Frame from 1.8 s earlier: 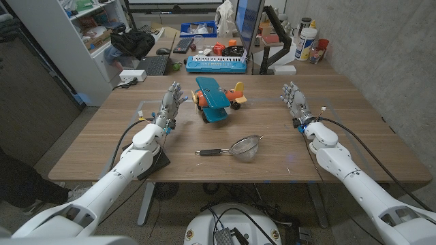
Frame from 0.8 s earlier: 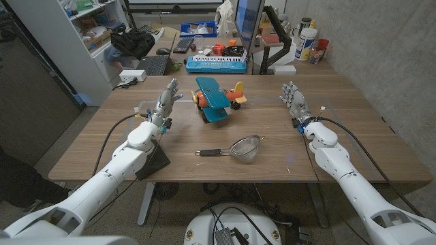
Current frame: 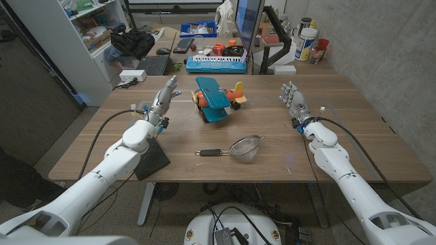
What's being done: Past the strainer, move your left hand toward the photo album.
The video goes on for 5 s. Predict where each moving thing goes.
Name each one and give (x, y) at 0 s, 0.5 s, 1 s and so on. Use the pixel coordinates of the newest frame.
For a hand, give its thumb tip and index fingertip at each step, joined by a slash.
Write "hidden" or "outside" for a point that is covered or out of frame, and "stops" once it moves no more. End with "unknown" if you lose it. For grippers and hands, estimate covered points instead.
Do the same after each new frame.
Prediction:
left robot hand: (181, 93)/(176, 77) (181, 91)/(176, 74) (180, 89)/(176, 72) (179, 87)/(175, 70) (177, 85)/(174, 68) (175, 83)/(173, 66) (172, 82)/(170, 64) (169, 81)/(169, 63) (167, 81)/(168, 63) (166, 83)/(167, 68) (162, 85)/(165, 76)

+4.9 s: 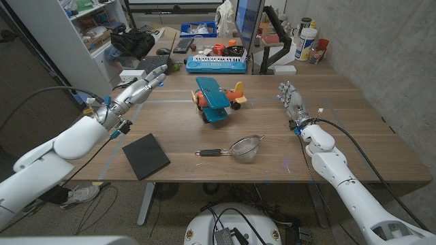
left robot hand: (163, 84)/(166, 76) (159, 87)/(165, 79) (156, 90)/(163, 82) (153, 94)/(164, 88) (153, 97)/(164, 92) (153, 100)/(165, 97) (153, 102)/(166, 101) (153, 104)/(166, 105) (153, 105)/(167, 108) (153, 108)/(167, 112) (152, 111)/(168, 116)
right robot hand: (277, 96)/(279, 87) (277, 95)/(279, 86) (276, 95)/(278, 86) (275, 94)/(277, 85) (274, 94)/(276, 85) (273, 94)/(275, 85) (272, 94)/(274, 86) (271, 95)/(272, 86) stops

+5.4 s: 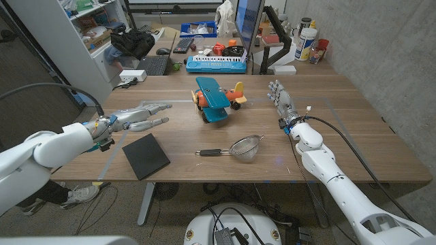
left robot hand: (152, 113)/(169, 119) (151, 117)/(169, 123) (149, 120)/(168, 128) (148, 124)/(164, 133) (146, 127)/(162, 137) (145, 130)/(159, 141) (143, 133)/(156, 144) (142, 136)/(153, 146) (141, 138)/(151, 148) (140, 141)/(149, 150) (139, 144)/(147, 153)

